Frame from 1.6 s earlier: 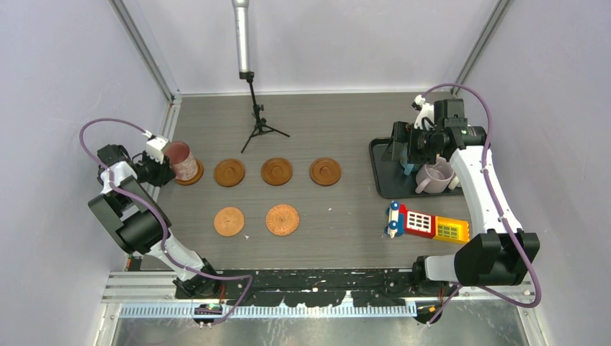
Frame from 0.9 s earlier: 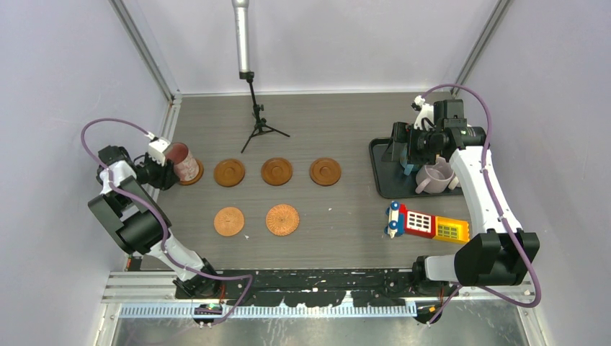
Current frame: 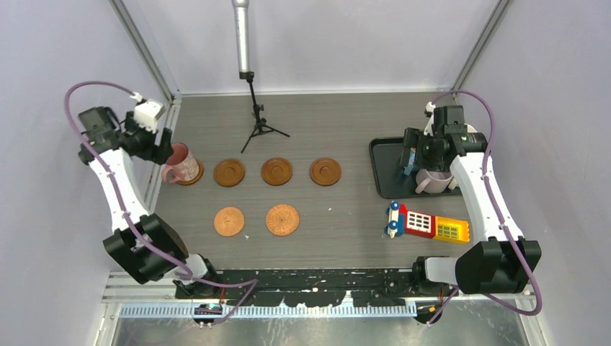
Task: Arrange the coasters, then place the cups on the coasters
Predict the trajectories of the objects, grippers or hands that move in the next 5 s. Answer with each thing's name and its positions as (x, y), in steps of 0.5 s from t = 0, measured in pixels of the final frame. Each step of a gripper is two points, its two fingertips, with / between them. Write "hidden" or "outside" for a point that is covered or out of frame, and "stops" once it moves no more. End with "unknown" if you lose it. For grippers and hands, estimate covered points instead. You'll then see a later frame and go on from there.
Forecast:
blue mug with orange interior: (411, 159) (411, 159) (409, 160) (403, 165) (396, 169) (394, 171) (395, 172) hidden hidden (402, 169) (402, 169)
robot's left gripper: (153, 140)/(174, 150) (191, 129)/(213, 141) (199, 127)/(223, 139) (202, 130)/(225, 144) (208, 133)/(233, 145) (222, 131)/(247, 140) (291, 149)/(313, 164) (361, 172)/(383, 191) (379, 176)/(402, 195) (379, 174)/(398, 188) (383, 176)/(391, 181)
robot's right gripper: (400, 164)/(427, 168) (406, 162)/(426, 166) (404, 163)/(417, 166) (404, 168)/(409, 169) (391, 181)/(397, 183) (379, 181)/(388, 186) (376, 174)/(392, 181) (424, 131)/(445, 145) (436, 130)/(454, 147) (438, 140)/(455, 157) (438, 143)/(456, 160)

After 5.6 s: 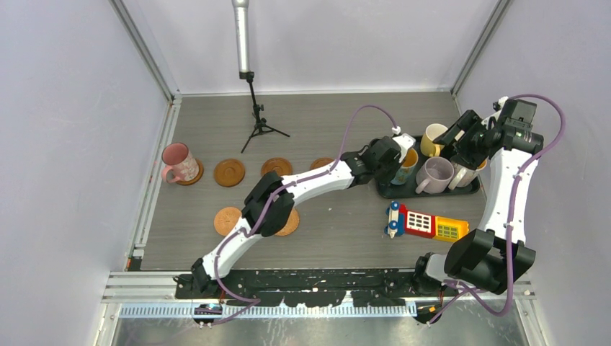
blue mug with orange interior: (404, 166) (391, 149) (307, 139) (247, 156) (223, 160) stops
robot's left gripper: (389, 172)/(393, 176) (375, 157)/(379, 160) (296, 153)/(300, 156) (234, 168)/(239, 170) (216, 172)/(220, 173) (217, 171)/(222, 172) (218, 173)/(222, 174) (210, 168)/(223, 173) (204, 147)/(229, 159) (227, 147)/(251, 160) (229, 148)/(254, 161)
robot's right gripper: (435, 141)/(451, 158) (432, 138)/(447, 154) (411, 139)/(428, 152) (389, 141)/(408, 150) (389, 141)/(409, 148) (390, 141)/(411, 148) (390, 141)/(411, 148) (391, 142)/(412, 149) (403, 162)/(426, 162) (434, 175)/(457, 177) (436, 174)/(459, 175)

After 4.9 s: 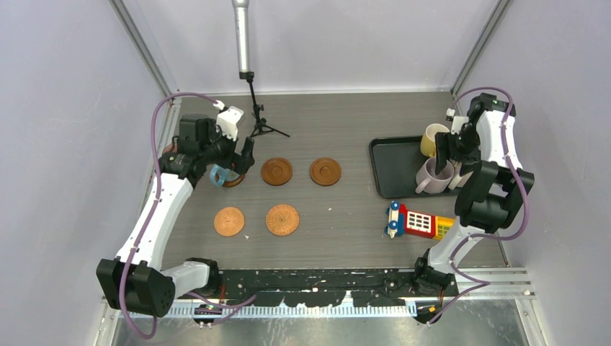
lilac mug: (435, 175) (435, 175) (435, 175) (433, 174) (424, 171) (410, 169) (400, 165) (400, 162) stops
robot's left gripper: (229, 148)/(254, 161) (229, 148)/(254, 161) (232, 149)/(257, 162) (233, 147)/(258, 160) (235, 148)/(259, 161) (237, 148)/(261, 162) (255, 151)/(277, 166) (328, 150)/(345, 169) (372, 159)/(386, 176) (381, 164)/(389, 172) (386, 167)/(390, 173)
robot's right gripper: (437, 173)/(459, 175) (429, 172)/(451, 175) (429, 175)/(451, 179) (436, 175)/(458, 180) (424, 174)/(445, 178) (405, 176)/(424, 181) (380, 177)/(398, 182) (402, 150)/(420, 156) (420, 140)/(439, 149) stops

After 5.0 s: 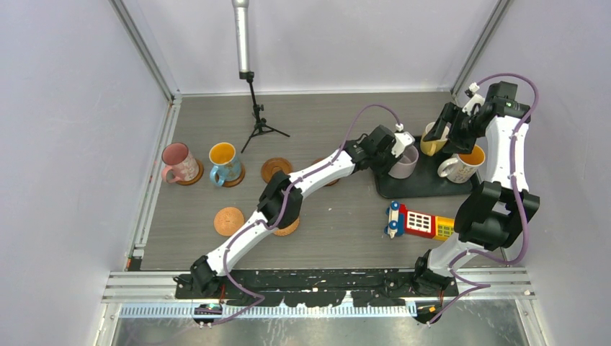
lilac mug: (402, 161) (405, 153) (397, 145) (357, 133) (299, 150) (279, 161) (278, 165) stops
robot's left gripper: (386, 168)/(390, 172) (385, 167)/(388, 170) (390, 152)/(393, 156) (342, 145)/(345, 148) (280, 160)/(285, 163) (262, 178)/(266, 180) (266, 179)/(271, 180) (265, 178)/(269, 179) (267, 177)/(271, 179) (265, 176)/(277, 180) (256, 161)/(280, 169)
robot's right gripper: (425, 139)/(443, 150) (425, 139)/(443, 150) (425, 138)/(443, 149) (420, 137)/(438, 147) (405, 141)/(424, 149) (403, 144)/(423, 151) (404, 146)/(424, 151) (404, 146)/(425, 151) (404, 147)/(425, 152) (404, 147)/(425, 153) (417, 154)/(439, 158)

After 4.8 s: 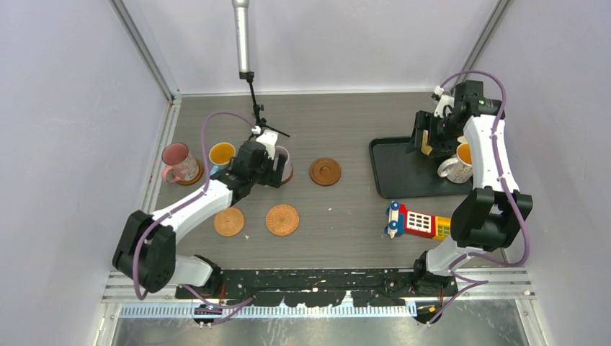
white mug with orange interior: (463, 164) (463, 164) (461, 165) (460, 165) (453, 168) (435, 168) (418, 167) (406, 168) (395, 169) stops
robot's left gripper: (259, 168)/(280, 174) (258, 153)/(285, 163) (256, 152)/(283, 161) (251, 151)/(279, 160) (252, 151)/(280, 160) (251, 154)/(279, 162) (255, 155)/(282, 165) (269, 158)/(295, 168) (283, 154)/(309, 166) (322, 155)/(344, 170) (366, 173)/(386, 191)
robot's right gripper: (408, 151)/(429, 155) (437, 168)/(460, 176) (445, 162)/(465, 173) (444, 162)/(458, 171) (443, 171)/(449, 175) (424, 173)/(429, 177) (400, 171)/(405, 174) (387, 170)/(391, 174) (375, 173)/(386, 184) (391, 150)/(411, 164) (437, 136)/(456, 154)

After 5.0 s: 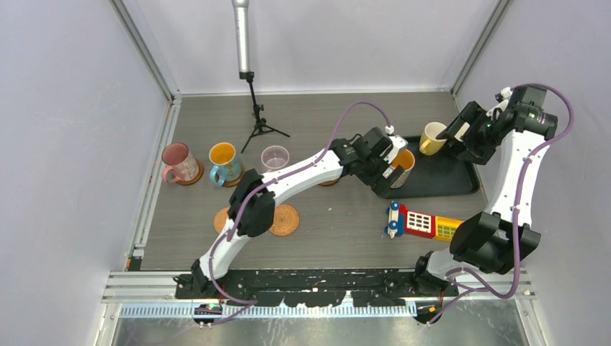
white mug with orange interior: (399, 168) (400, 169) (399, 168) (398, 168) (382, 161) (355, 151) (331, 145) (328, 158) (329, 156) (328, 158) (327, 161)
robot's left gripper: (367, 174)/(386, 191) (371, 177)/(385, 189) (379, 175)/(386, 182) (382, 174)/(385, 177) (382, 167)/(386, 170) (366, 149)/(370, 153) (316, 157)/(320, 160) (314, 166)/(318, 169) (316, 164)/(320, 167) (316, 170)/(320, 172) (316, 171)/(320, 173)
robot's right gripper: (438, 137)/(458, 155) (444, 139)/(461, 158) (442, 140)/(460, 160) (441, 141)/(457, 160) (439, 142)/(455, 161) (435, 147)/(451, 166) stops

